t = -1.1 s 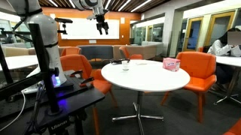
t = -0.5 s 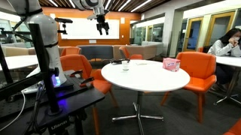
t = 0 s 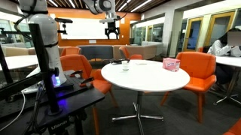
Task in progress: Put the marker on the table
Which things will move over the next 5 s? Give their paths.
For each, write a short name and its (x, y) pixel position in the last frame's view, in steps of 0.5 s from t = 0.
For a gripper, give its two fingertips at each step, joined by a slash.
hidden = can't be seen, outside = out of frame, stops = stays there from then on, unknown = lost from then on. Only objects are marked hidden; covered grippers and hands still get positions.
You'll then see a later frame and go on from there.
gripper: (117, 39)/(109, 39) (124, 48)/(116, 48) (128, 51)/(120, 52) (130, 52)/(122, 54) (128, 55)/(122, 57) (128, 58)/(122, 59) (128, 60)/(124, 61) (128, 61)/(125, 62) (128, 63)/(125, 63) stops

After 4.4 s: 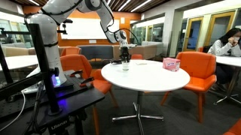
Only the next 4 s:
white marker with black cap: (126, 64) (126, 64) (126, 64) (127, 57) (133, 56) (140, 63) (141, 70) (140, 73) (138, 75)
gripper: (128, 64)/(125, 64) (128, 64)/(126, 64) (127, 62)/(126, 63) (127, 54)/(126, 55) (135, 53)/(133, 53) (141, 63)/(140, 63) (143, 69)/(141, 69) (142, 70)/(140, 70) (144, 72)/(136, 72)

